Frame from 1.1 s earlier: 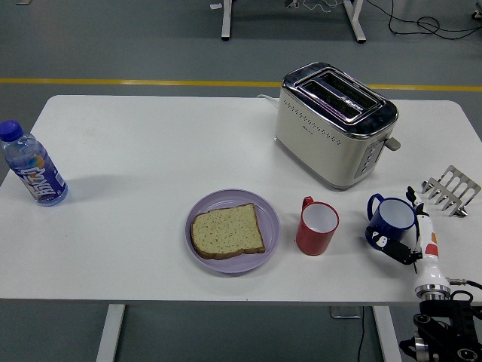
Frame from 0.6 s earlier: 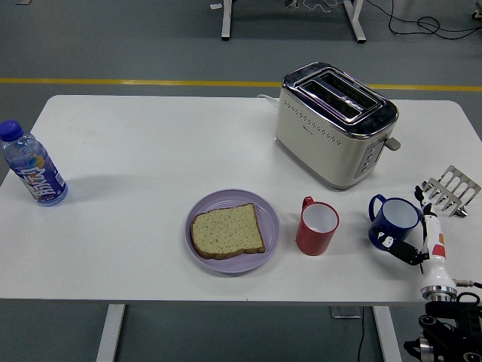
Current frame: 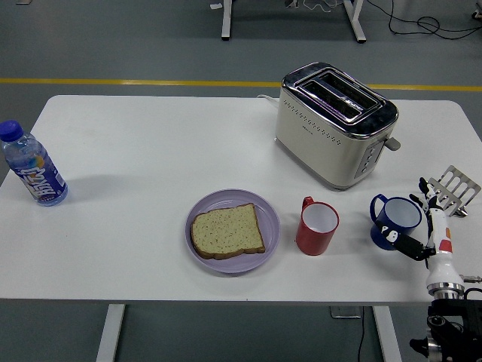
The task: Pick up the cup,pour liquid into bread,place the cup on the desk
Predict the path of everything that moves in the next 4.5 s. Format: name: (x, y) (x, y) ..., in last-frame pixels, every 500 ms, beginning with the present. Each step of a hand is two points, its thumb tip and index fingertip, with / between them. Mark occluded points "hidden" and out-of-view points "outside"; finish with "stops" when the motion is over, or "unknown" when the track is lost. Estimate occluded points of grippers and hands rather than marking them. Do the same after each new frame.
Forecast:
right robot hand: (377, 222)/(422, 179) (383, 199)/(436, 155) (413, 175)/(459, 142) (440, 155)/(479, 131) (452, 153)/(480, 136) (469, 149)/(480, 139) outside outside outside outside

